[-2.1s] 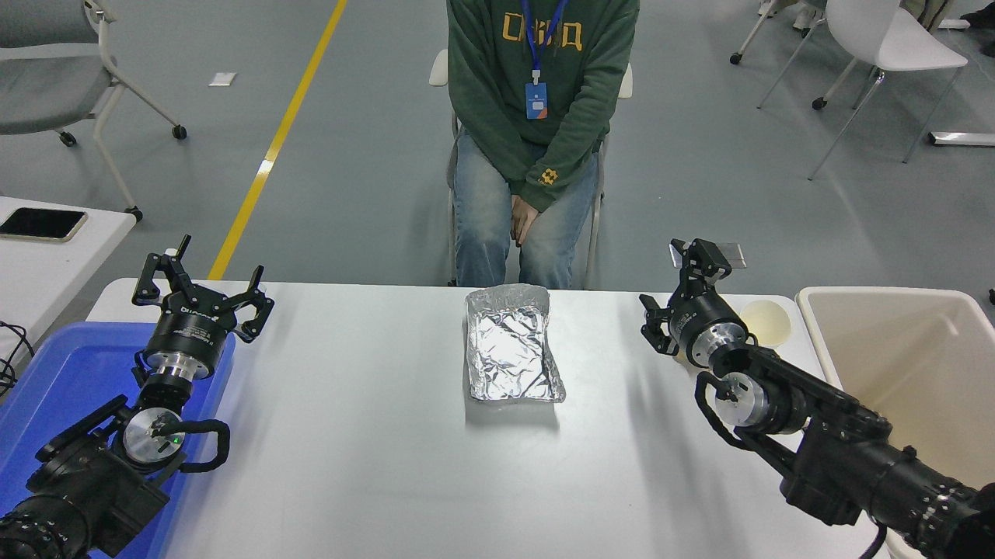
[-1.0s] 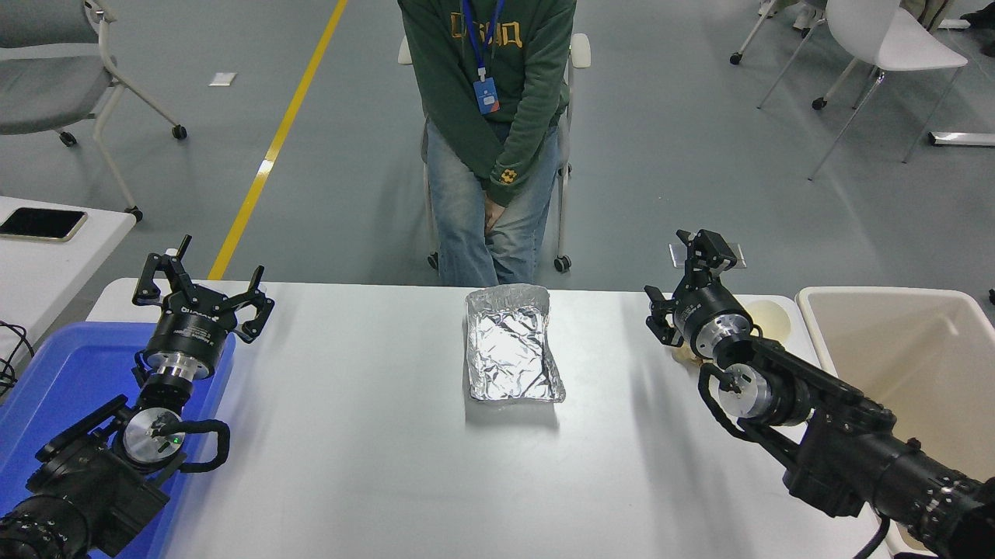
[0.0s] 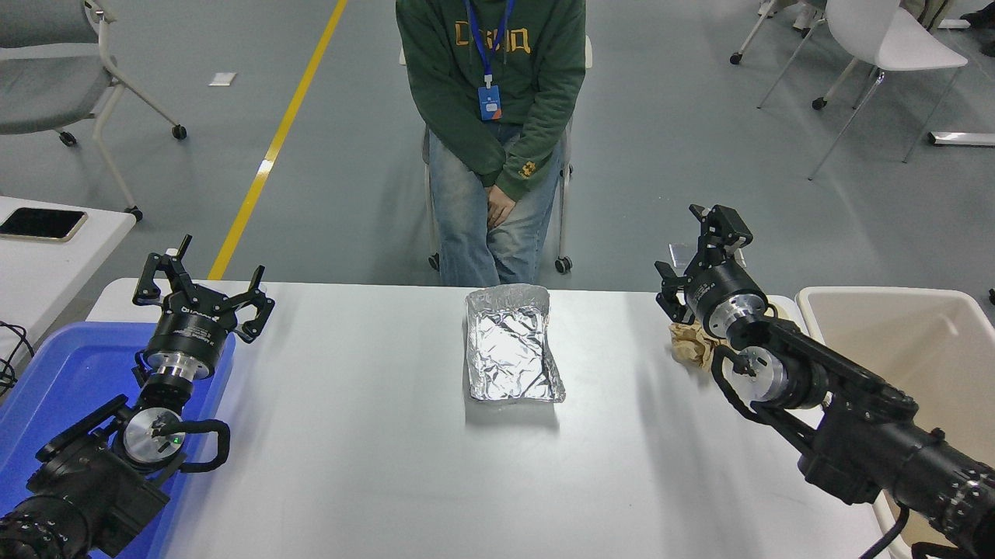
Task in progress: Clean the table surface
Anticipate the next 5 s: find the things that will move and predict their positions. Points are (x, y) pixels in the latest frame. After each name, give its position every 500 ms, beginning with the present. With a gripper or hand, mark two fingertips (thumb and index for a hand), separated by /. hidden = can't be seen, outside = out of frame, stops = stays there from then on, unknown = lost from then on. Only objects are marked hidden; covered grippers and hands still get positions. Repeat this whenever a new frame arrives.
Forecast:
white paper cup: (757, 335) (757, 335) (757, 335) (757, 335) (757, 336) (755, 337) (752, 337) (747, 331) (749, 320) (796, 285) (864, 256)
crumpled brown paper ball: (700, 339) (700, 339) (700, 339) (700, 339) (700, 339) (700, 339) (699, 339) (693, 338) (679, 335) stops
left hand: (496, 214)/(491, 228) (496, 214)/(491, 228) (496, 214)/(491, 228) (496, 214)/(491, 228) (496, 214)/(491, 228) (496, 214)/(491, 228) (495, 214)/(491, 228) (496, 212)/(492, 227) (506, 195)/(503, 212) (501, 144)/(494, 161) (456, 29)/(442, 36)
right hand: (490, 211)/(488, 230) (490, 211)/(488, 230) (490, 211)/(488, 230) (490, 211)/(488, 230) (490, 211)/(488, 230) (490, 211)/(488, 230) (489, 211)/(488, 230) (488, 207)/(490, 228) (494, 187)/(496, 207) (496, 135)/(496, 150) (531, 122)/(536, 139)
robot's right gripper: (696, 202)/(662, 253) (701, 197)/(682, 254) (704, 255)/(719, 307) (747, 294)/(777, 345) (758, 291)/(790, 342) (754, 305)/(792, 350) (747, 317)/(777, 347) (753, 337)/(753, 337) (758, 333)/(758, 333) (809, 298)/(809, 298) (886, 266)/(886, 266)

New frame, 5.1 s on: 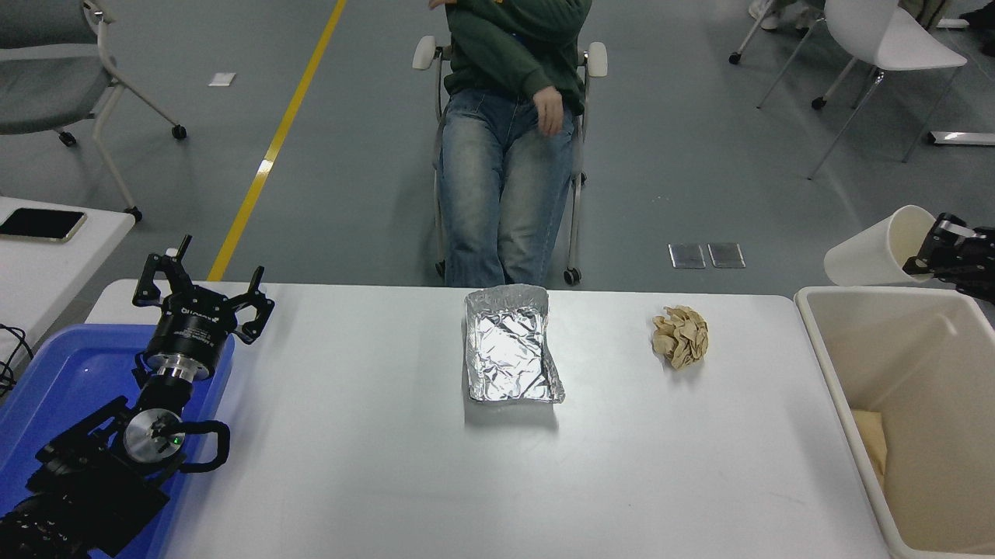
white paper cup: (880, 248) (934, 239) (957, 238) hidden hidden (987, 321) (952, 347) (936, 365) hidden hidden hidden
robot's right gripper: (903, 259)/(903, 259) (971, 246)/(971, 246) (987, 244)/(987, 244) outside outside outside (971, 361)/(971, 361) (946, 377)/(946, 377) (931, 350)/(974, 404) (943, 339)/(982, 394) (934, 298)/(962, 355)

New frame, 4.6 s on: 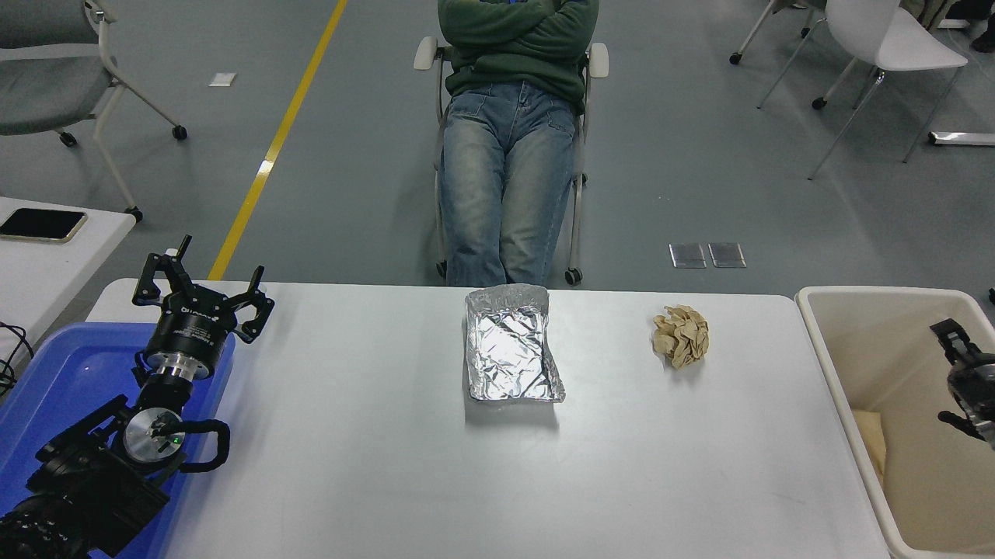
robot's right gripper: (948, 333)/(987, 389) (912, 281)/(933, 340) (815, 215)/(820, 276) (716, 176)/(703, 239) (649, 176)/(621, 233) (632, 188)/(606, 241) (618, 204)/(599, 254) (619, 201)/(600, 251) (631, 188)/(601, 238) (608, 195)/(588, 245) (582, 237)/(597, 275)

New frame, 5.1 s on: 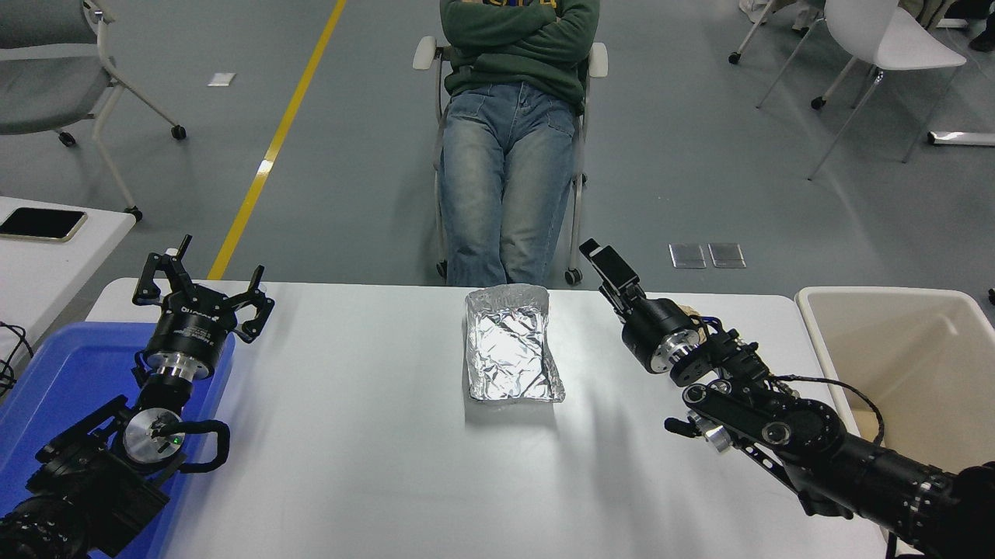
robot's right gripper: (580, 241)/(599, 275) (579, 246)/(605, 274) (575, 243)/(601, 272) (567, 248)/(599, 269) (569, 267)/(612, 275) (536, 322)/(585, 311) (567, 338)/(618, 321) (535, 359)/(587, 348) (528, 386)/(580, 377) (518, 389)/(569, 384) (505, 374)/(552, 373)

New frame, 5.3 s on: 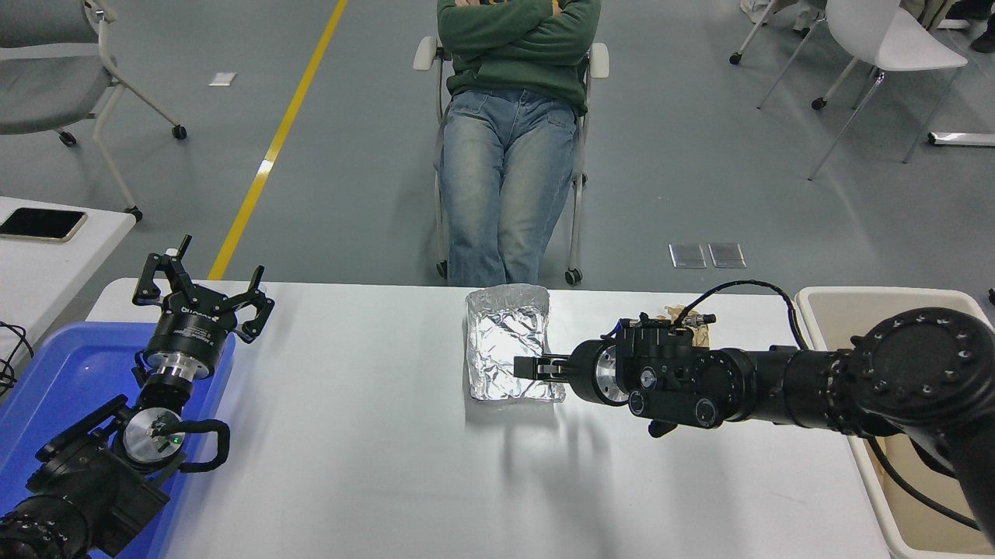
aluminum foil tray: (512, 345) (512, 345) (512, 345) (511, 345) (506, 348) (495, 335) (501, 286) (561, 217) (657, 150) (722, 113) (768, 97)
left hand: (552, 2)/(558, 11) (493, 148)/(491, 160) (482, 198)/(473, 216) (495, 225)/(483, 247) (516, 246)/(507, 267) (529, 253)/(522, 269) (529, 248)/(522, 262) (521, 252)/(518, 269) stops
right hand: (471, 2)/(456, 5) (491, 140)/(488, 153) (501, 204)/(502, 223) (512, 239)/(513, 260) (510, 253)/(517, 275) (507, 251)/(517, 270) (515, 245)/(519, 261) stops
robot's right gripper: (508, 367)/(553, 367) (511, 378)/(555, 378) (520, 383)/(563, 383) (532, 384)/(560, 384) (551, 396)/(551, 396) (545, 378)/(545, 378) (514, 343)/(514, 343) (589, 273)/(589, 273) (691, 209)/(691, 209) (771, 170)/(771, 170) (802, 163)/(802, 163)

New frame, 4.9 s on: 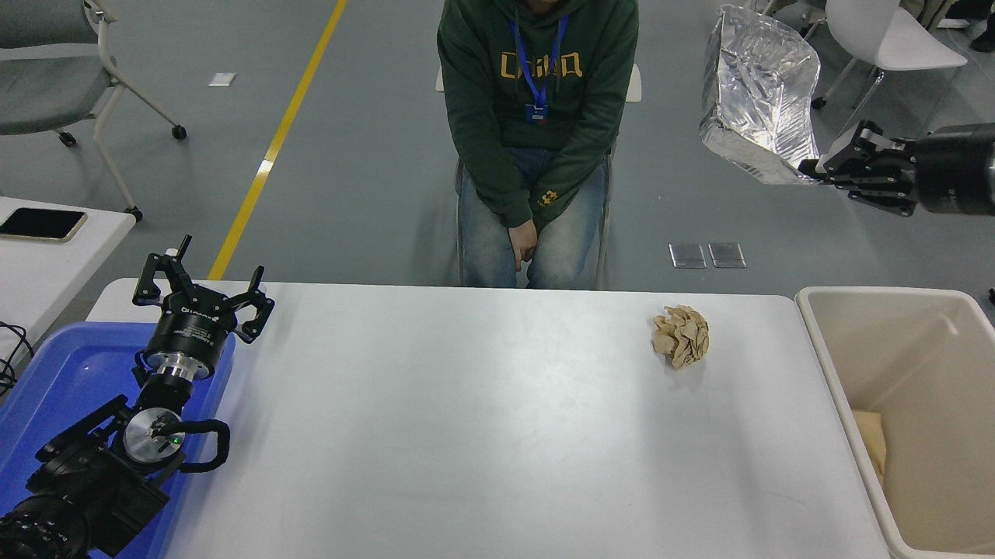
aluminum foil tray: (759, 96) (838, 119) (936, 173) (989, 220) hidden (990, 322) (962, 344) (877, 419) hidden hidden hidden
right hand: (515, 244)/(521, 261) (515, 244)/(521, 261) (515, 244)/(521, 261) (514, 243)/(521, 260) (518, 192)/(518, 204) (536, 18)/(505, 11) (527, 14)/(493, 11) stops
robot's right gripper: (794, 163)/(794, 163) (859, 179)/(859, 179) (987, 233)/(987, 233) outside outside outside outside (950, 374)/outside (939, 345)/(984, 395) (922, 271)/(936, 327) (847, 212)/(834, 269)

